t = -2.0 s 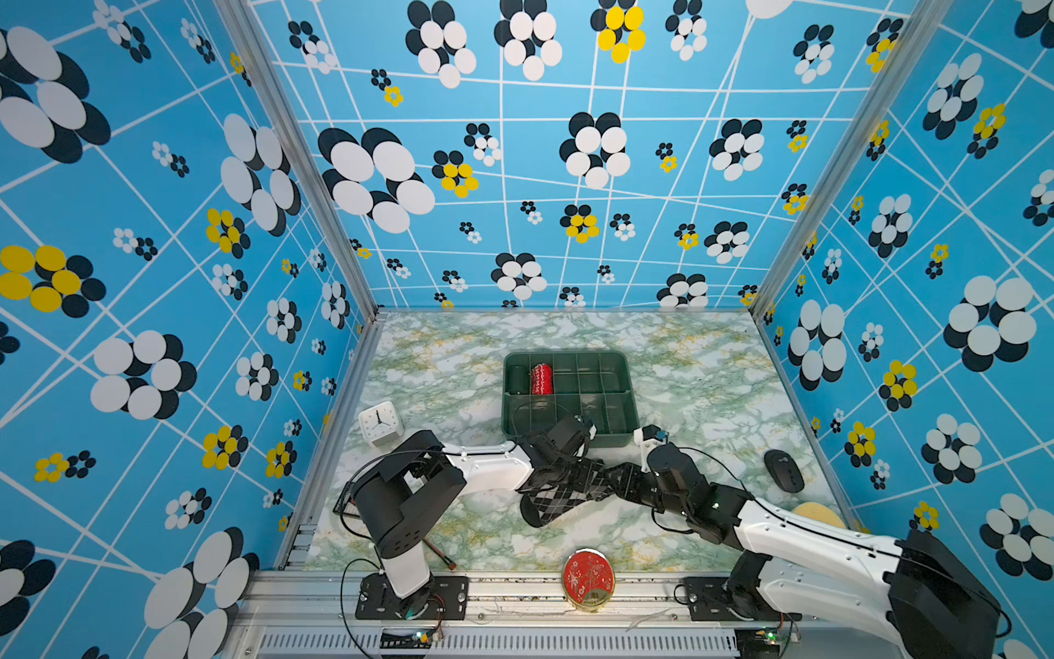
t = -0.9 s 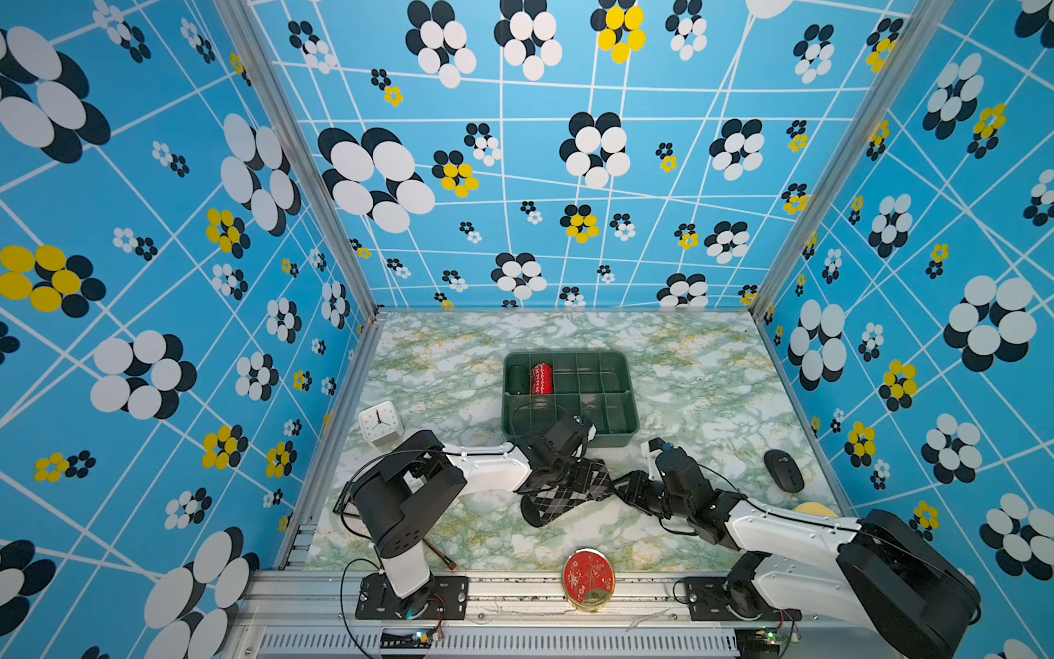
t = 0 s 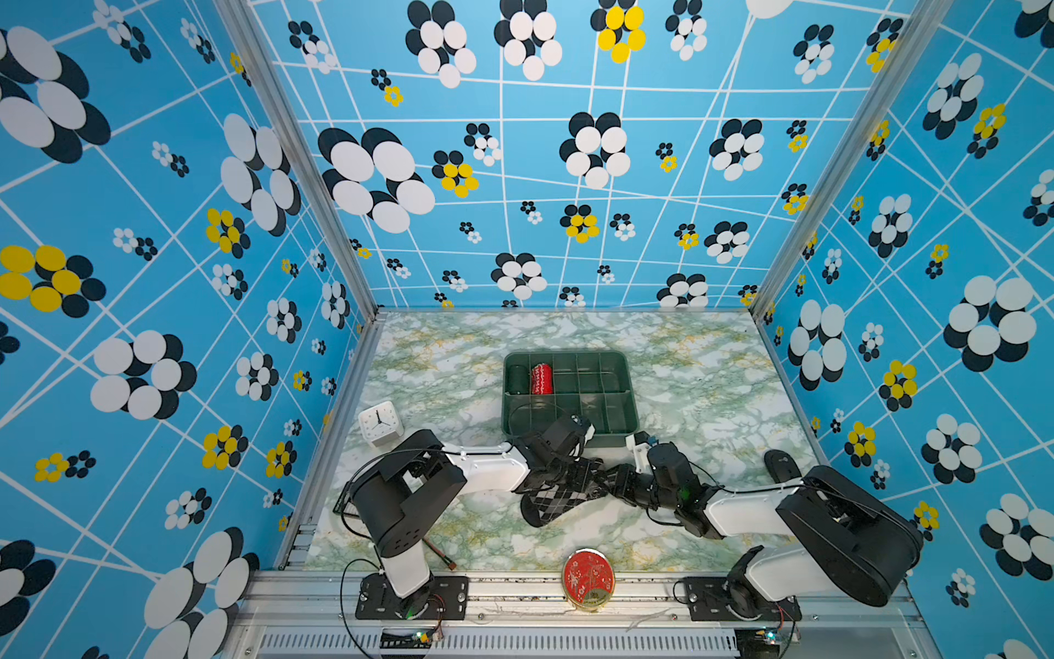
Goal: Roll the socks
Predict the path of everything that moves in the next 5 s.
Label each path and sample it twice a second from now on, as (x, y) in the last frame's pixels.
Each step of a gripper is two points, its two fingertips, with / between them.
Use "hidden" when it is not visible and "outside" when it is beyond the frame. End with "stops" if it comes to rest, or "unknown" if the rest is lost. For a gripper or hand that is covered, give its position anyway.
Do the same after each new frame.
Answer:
robot's left gripper: (591, 478)/(591, 478) (589, 477)/(589, 477) (588, 478)/(590, 478) (579, 488)/(580, 488) (564, 496)/(564, 496) (566, 496)/(566, 496) (570, 496)/(570, 496) (572, 496)/(572, 496) (568, 501)/(568, 501) (563, 498)/(563, 498) (588, 484)/(588, 484)

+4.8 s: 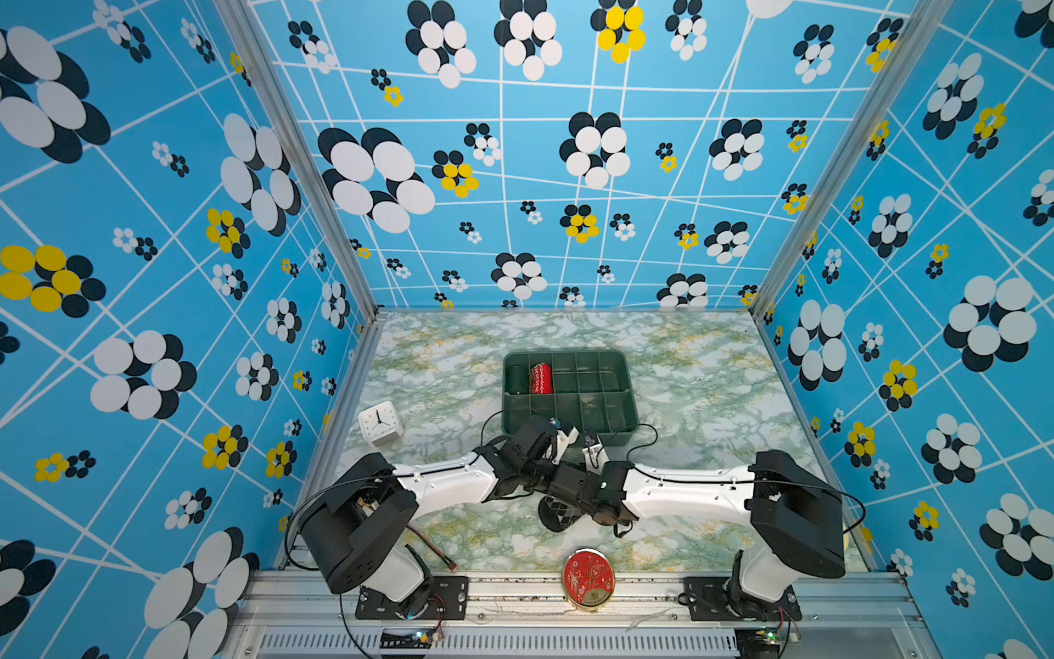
robot's right gripper: (606, 480)/(610, 478) (601, 482)/(605, 481) (601, 484)/(605, 482) (604, 485)/(608, 483) (605, 488)/(613, 485) (598, 477)/(615, 474) (633, 474)/(643, 476) (622, 479)/(631, 480) (611, 472)/(619, 473) (603, 476)/(613, 476) (594, 478)/(607, 478)

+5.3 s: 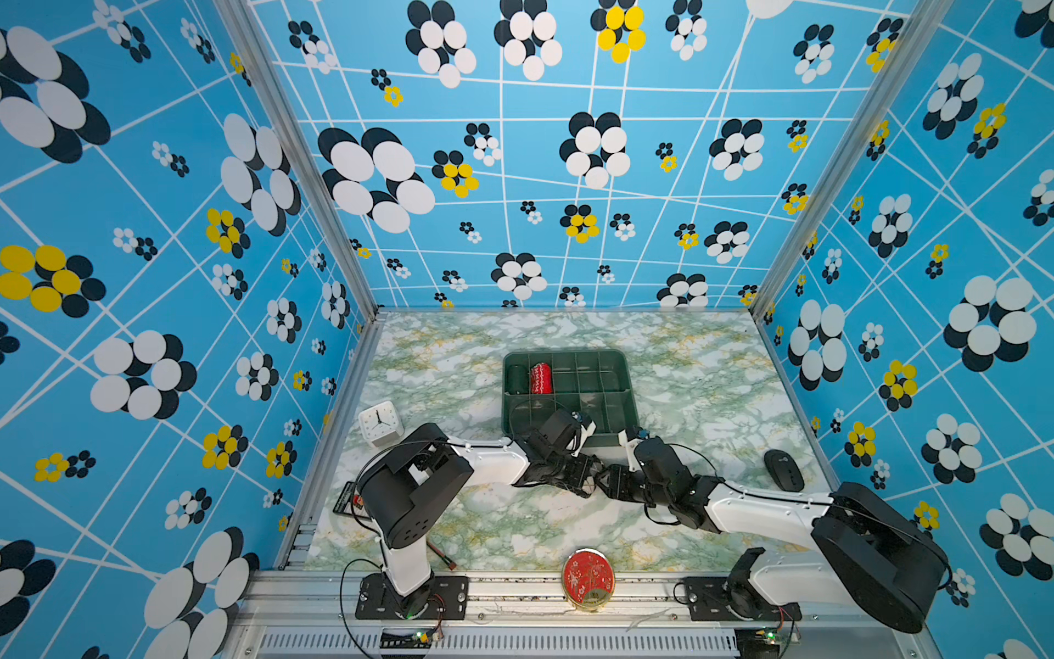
black and grey argyle socks: (570, 476) (570, 476) (570, 476) (576, 478) (583, 479) (588, 492) (585, 490) (583, 492) (582, 495) (583, 501) (586, 512)
robot's left gripper: (591, 475)/(591, 475) (593, 475)/(593, 475) (596, 477)/(596, 477) (606, 472)/(606, 472) (615, 483)/(615, 483) (623, 498)/(623, 498) (616, 493)/(616, 493) (611, 491)/(611, 491) (607, 495)/(607, 495) (609, 497)/(609, 497) (613, 513)/(614, 513)
robot's right gripper: (594, 478)/(607, 481) (594, 477)/(606, 481) (598, 476)/(609, 480) (601, 472)/(613, 477) (612, 482)/(625, 486) (621, 495)/(635, 498) stops

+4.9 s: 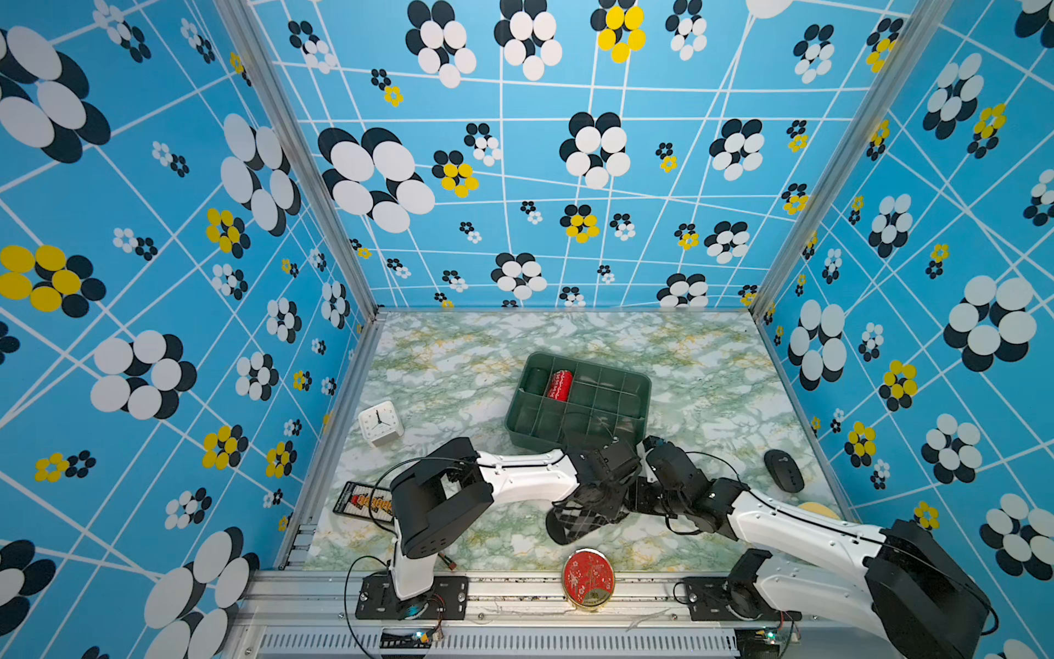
black and grey argyle socks: (585, 511) (593, 516) (590, 513) (583, 507) (583, 506) (581, 512) (575, 512) (567, 508) stops
green divided tray: (580, 407) (583, 410) (583, 411) (581, 412) (580, 410) (568, 409) (567, 402) (567, 394) (558, 381) stops
red rolled sock: (560, 386) (565, 387) (565, 387) (565, 387) (563, 387) (547, 386) (541, 383) (537, 377) (529, 367) stops
robot's left gripper: (610, 505)/(612, 505) (623, 517)/(624, 518) (610, 507)/(612, 507) (595, 498)/(596, 499) (595, 497)/(596, 497) (595, 504)/(596, 504) (587, 508)/(588, 509) (580, 503)/(581, 504) (576, 500)/(577, 501) (573, 497)/(575, 499) (570, 478)/(572, 480)
robot's right gripper: (616, 493)/(631, 495) (616, 488)/(630, 490) (612, 483)/(626, 486) (610, 483)/(625, 485) (613, 475)/(628, 478) (609, 458)/(625, 461) (605, 446)/(621, 450) (592, 426)/(608, 430) (582, 410)/(597, 415) (610, 424)/(624, 429) (604, 453)/(616, 456)

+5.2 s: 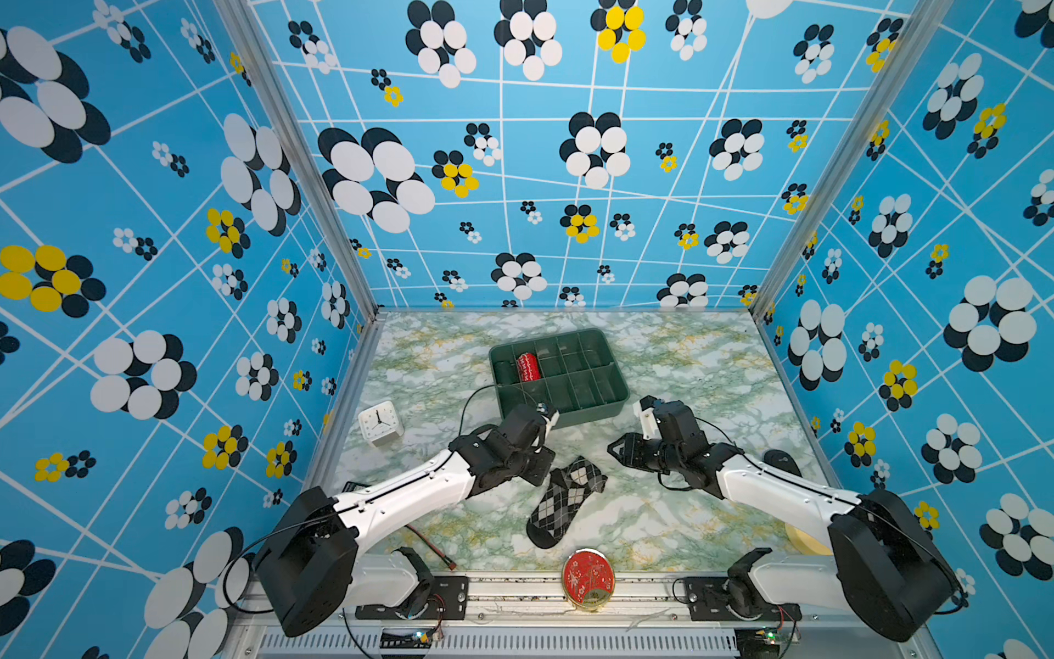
robot's left gripper: (545, 457)/(545, 457) (518, 441)/(518, 441) (517, 421)/(517, 421) (527, 431)/(527, 431) (539, 499)/(539, 499) (541, 506)/(541, 506) (543, 509)/(543, 509) (546, 511)/(546, 511) stops
robot's right gripper: (609, 449)/(620, 452) (614, 450)/(626, 453) (610, 460)/(623, 461) (606, 461)/(620, 461) (593, 474)/(606, 469) (580, 483)/(592, 473) (575, 482)/(586, 471) (572, 482)/(580, 473) (572, 472)/(573, 471) (567, 464)/(568, 464) (563, 460)/(564, 460)

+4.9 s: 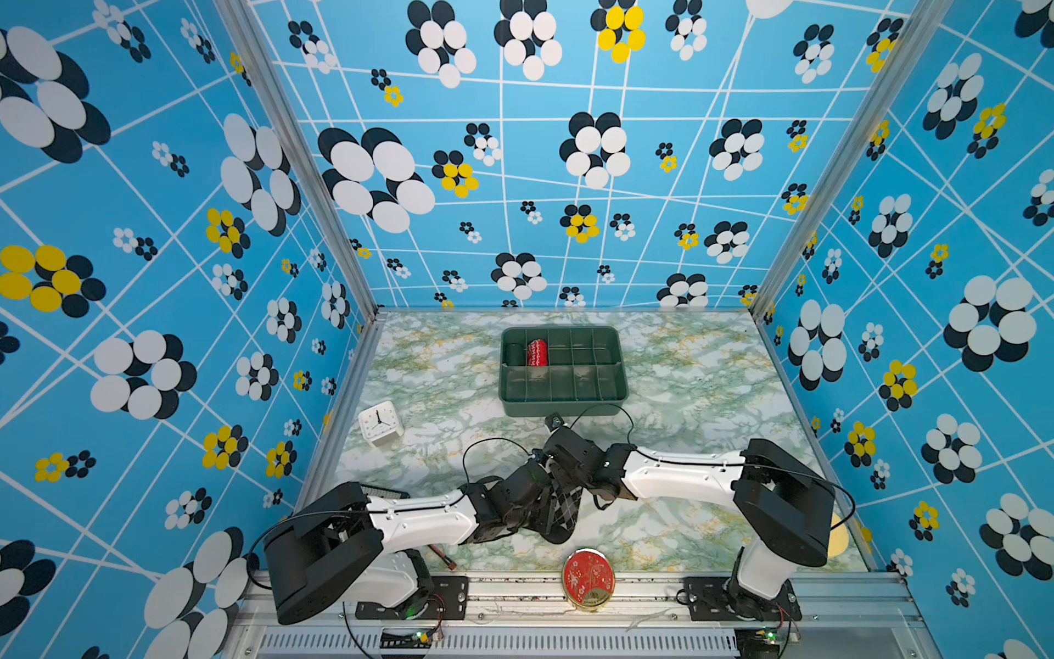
black and grey argyle socks: (558, 501) (557, 500) (553, 496) (553, 491) (553, 491) (553, 489) (552, 484) (550, 476) stops
robot's left gripper: (552, 511)/(552, 511) (551, 510)/(551, 510) (539, 506)/(539, 506) (529, 480)/(529, 480) (555, 481)/(555, 481) (552, 489)/(552, 489) (552, 479)/(552, 479) stops
robot's right gripper: (564, 459)/(564, 459) (559, 467)/(565, 464) (558, 454)/(573, 447) (598, 456)/(611, 456) (589, 460)/(600, 461) (585, 464)/(597, 465) (588, 468)/(599, 468) (597, 454)/(610, 455) (585, 447)/(598, 447) (579, 450)/(592, 448) (583, 457)/(597, 454)

